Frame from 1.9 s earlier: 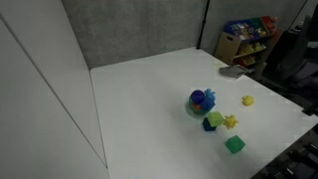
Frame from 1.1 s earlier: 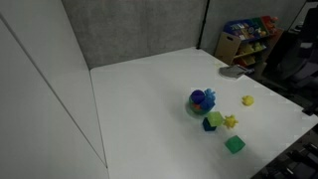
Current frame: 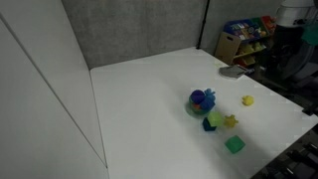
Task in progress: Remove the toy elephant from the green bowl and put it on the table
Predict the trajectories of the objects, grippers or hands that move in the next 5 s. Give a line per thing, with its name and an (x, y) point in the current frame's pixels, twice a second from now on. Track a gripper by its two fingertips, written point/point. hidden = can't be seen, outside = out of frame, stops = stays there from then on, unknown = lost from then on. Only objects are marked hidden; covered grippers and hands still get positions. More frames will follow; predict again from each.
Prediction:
gripper: (282, 66)/(264, 74) (277, 71)/(256, 75) (276, 71)/(254, 75) (263, 76)/(243, 77) (248, 82)/(231, 81) (237, 87)/(221, 85) (229, 90)/(214, 87) (224, 91)/(210, 88) (221, 93)/(208, 90) (216, 93)/(211, 91) (214, 91)/(214, 91)

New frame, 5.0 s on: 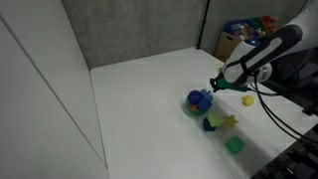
blue toy elephant: (206, 96) (206, 96) (206, 96) (206, 96) (207, 97) (208, 97) (205, 93) (204, 89) (210, 83) (225, 87) (247, 102)
gripper: (214, 91)/(214, 91) (214, 88)/(211, 87) (218, 87)/(207, 85) (216, 91)/(203, 87) (217, 94)/(204, 90) (212, 95)/(205, 93) (208, 93)/(206, 92) (207, 90)/(204, 89) (211, 81)/(209, 80) (229, 77)/(226, 76) (250, 90)/(246, 90)

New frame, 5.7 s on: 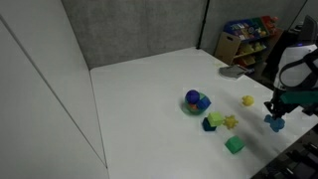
blue toy elephant: (275, 123) (275, 131) (265, 134) (258, 138) stops
gripper: (278, 118)/(274, 118) (278, 127)/(274, 127) (271, 127)/(266, 127) (271, 122)/(256, 122) (264, 111)/(247, 111) (257, 96)/(240, 97) (252, 84)/(235, 85) (260, 82)/(241, 84) (278, 74)/(257, 77) (287, 62)/(271, 69) (294, 57)/(281, 64)

